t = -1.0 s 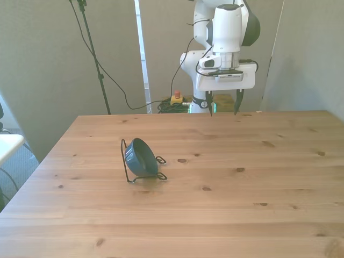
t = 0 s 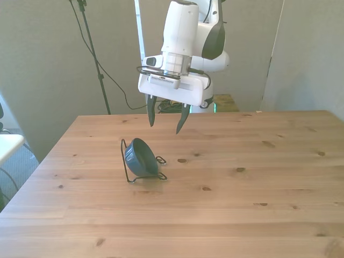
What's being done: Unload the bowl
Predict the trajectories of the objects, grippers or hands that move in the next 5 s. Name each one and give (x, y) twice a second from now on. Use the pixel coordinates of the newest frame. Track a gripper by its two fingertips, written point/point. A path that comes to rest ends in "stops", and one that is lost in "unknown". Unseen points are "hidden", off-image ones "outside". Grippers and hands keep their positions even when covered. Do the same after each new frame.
blue bowl: (141, 157) (141, 157) (141, 157) (141, 157) (141, 157) (141, 157) (142, 156) (147, 152) (165, 150) (184, 152) (206, 165)
robot gripper: (152, 127)/(177, 134) (140, 131)/(163, 141) (128, 134)/(148, 149) (122, 132)/(143, 146) (118, 132)/(139, 146) (118, 135)/(137, 147) (122, 139)/(133, 145) (130, 143)/(133, 144) (147, 141)/(150, 142) (164, 142)/(168, 143) (184, 159)/(188, 159)

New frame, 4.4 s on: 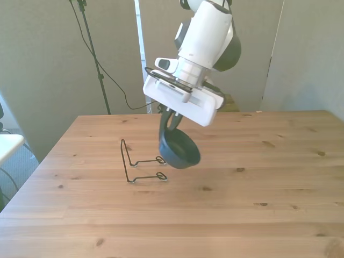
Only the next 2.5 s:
blue bowl: (180, 149) (201, 162) (223, 175) (245, 189) (244, 192) (243, 196)
robot gripper: (160, 139)/(164, 140) (180, 155)/(184, 156) (200, 172)/(204, 172) (220, 189)/(225, 189) (217, 191)/(225, 192) (214, 194)/(226, 196)

